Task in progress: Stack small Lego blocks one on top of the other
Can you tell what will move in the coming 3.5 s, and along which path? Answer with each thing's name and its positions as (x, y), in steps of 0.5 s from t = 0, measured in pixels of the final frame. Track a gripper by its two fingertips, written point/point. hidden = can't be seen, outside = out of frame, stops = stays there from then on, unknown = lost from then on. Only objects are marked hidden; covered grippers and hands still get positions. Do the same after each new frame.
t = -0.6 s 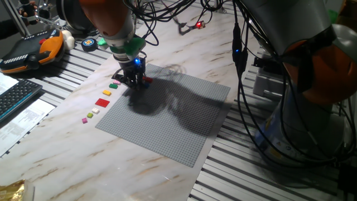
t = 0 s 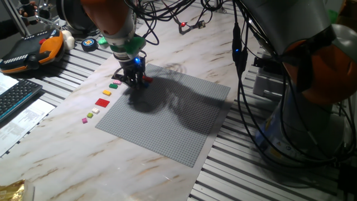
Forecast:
robot gripper: (137, 89)/(139, 88) (137, 89)/(140, 88) (137, 90)/(140, 89) (138, 90)/(141, 89) (137, 87)/(140, 86) (136, 78)/(138, 77) (136, 73)/(139, 72) (137, 68)/(140, 66)

